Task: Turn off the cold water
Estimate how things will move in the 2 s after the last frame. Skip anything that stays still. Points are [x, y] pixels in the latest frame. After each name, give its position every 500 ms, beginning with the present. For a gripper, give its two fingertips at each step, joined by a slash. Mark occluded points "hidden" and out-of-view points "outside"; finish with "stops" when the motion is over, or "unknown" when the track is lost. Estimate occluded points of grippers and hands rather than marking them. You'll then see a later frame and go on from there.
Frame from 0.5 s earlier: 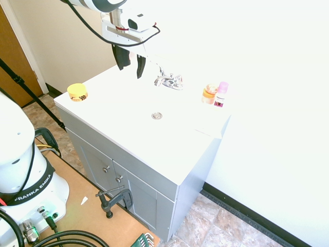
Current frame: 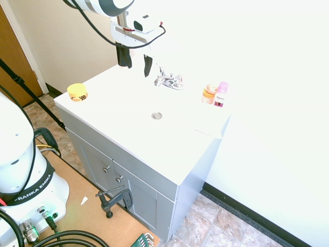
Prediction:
gripper: [150, 70]/[136, 60] [178, 69]/[165, 61] [188, 77]/[175, 69] [192, 82]/[179, 74] [202, 81]/[189, 73]

